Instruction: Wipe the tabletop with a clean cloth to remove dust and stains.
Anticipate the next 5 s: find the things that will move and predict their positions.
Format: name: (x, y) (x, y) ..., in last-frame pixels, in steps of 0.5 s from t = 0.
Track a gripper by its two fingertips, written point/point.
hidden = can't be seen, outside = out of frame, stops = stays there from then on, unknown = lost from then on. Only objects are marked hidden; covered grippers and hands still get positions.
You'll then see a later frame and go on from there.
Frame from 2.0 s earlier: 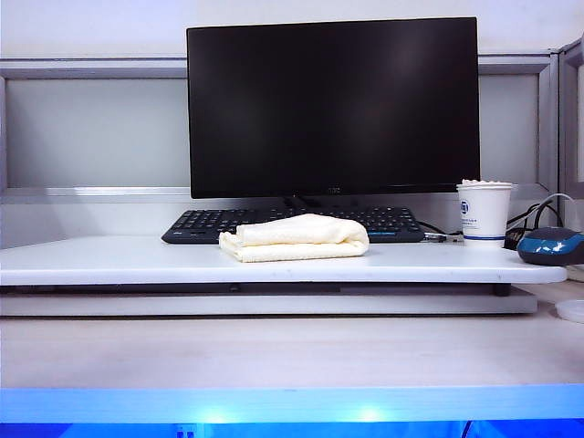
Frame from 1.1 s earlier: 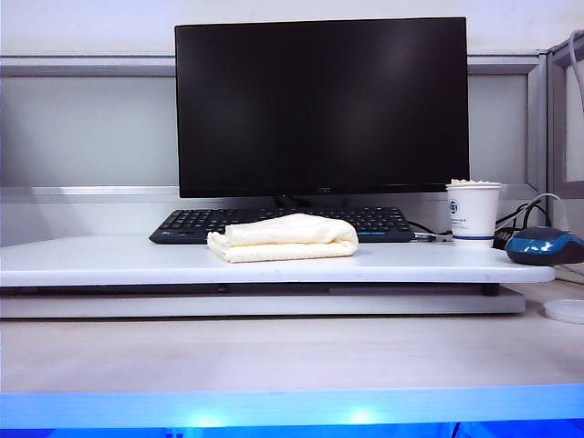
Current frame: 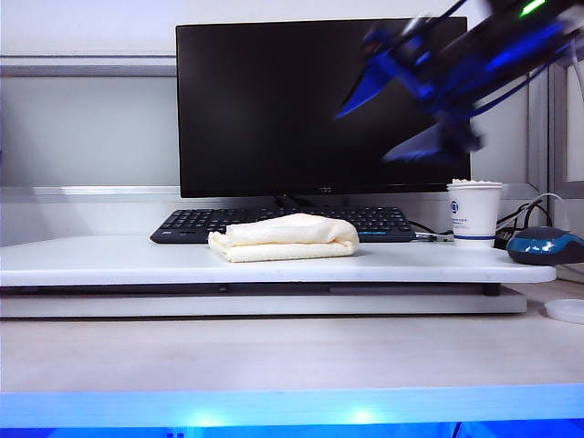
folded cream cloth: (284, 238) (284, 238) (284, 238) (296, 238) (376, 238) (350, 239) (221, 241) (122, 244) (131, 243) (207, 240) (306, 239)
blue and black computer mouse: (547, 246) (547, 246) (547, 246) (547, 246) (556, 255) (582, 298) (578, 301) stops
robot's right gripper: (336, 110)/(380, 155) (307, 177)/(349, 213) (291, 226)/(323, 249) (317, 249)/(320, 250) (414, 251)/(418, 253) (388, 248)/(392, 249) (257, 247)/(260, 248) (126, 244)/(130, 246) (190, 248)/(193, 249) (221, 246)/(225, 247) (333, 249)/(337, 251)

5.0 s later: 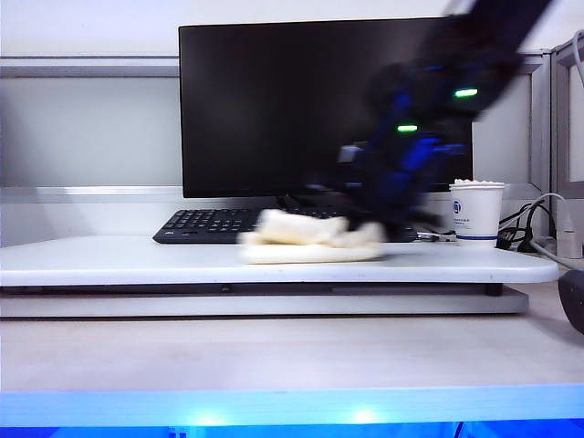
folded cream cloth: (311, 239) (415, 240) (426, 240) (317, 241) (211, 243) (173, 245) stops
white paper cup with blue logo: (474, 214) hidden (519, 227) stops
robot's left gripper: (0, 161)/(0, 161) (0, 161)/(0, 161) outside outside outside outside outside (1, 162)/(1, 162) (2, 161)/(2, 161) outside outside
robot's right gripper: (339, 249)/(343, 250) (461, 251)/(465, 252) (463, 248)/(467, 249) (343, 244)/(347, 245) (226, 240)/(230, 242) (197, 238)/(234, 250) (208, 130)/(264, 151) outside/(359, 4) outside outside outside

